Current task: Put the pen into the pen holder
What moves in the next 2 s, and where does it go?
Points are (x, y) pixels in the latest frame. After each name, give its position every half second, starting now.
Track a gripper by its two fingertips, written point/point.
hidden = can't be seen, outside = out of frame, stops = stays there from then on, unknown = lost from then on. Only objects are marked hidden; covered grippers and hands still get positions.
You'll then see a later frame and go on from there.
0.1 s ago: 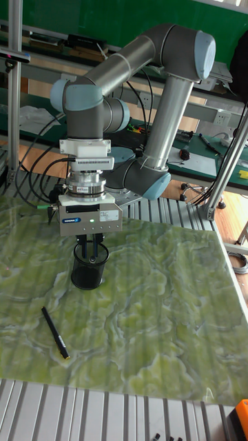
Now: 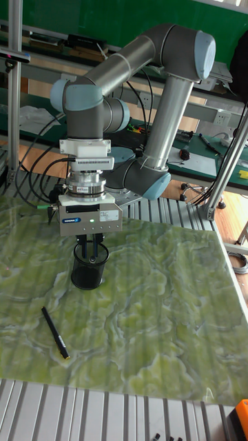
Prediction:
black two-finger gripper: (84, 258)/(96, 257) (95, 249)/(104, 248) (107, 240)/(113, 240) (121, 245)/(126, 245) (140, 262)/(146, 263)

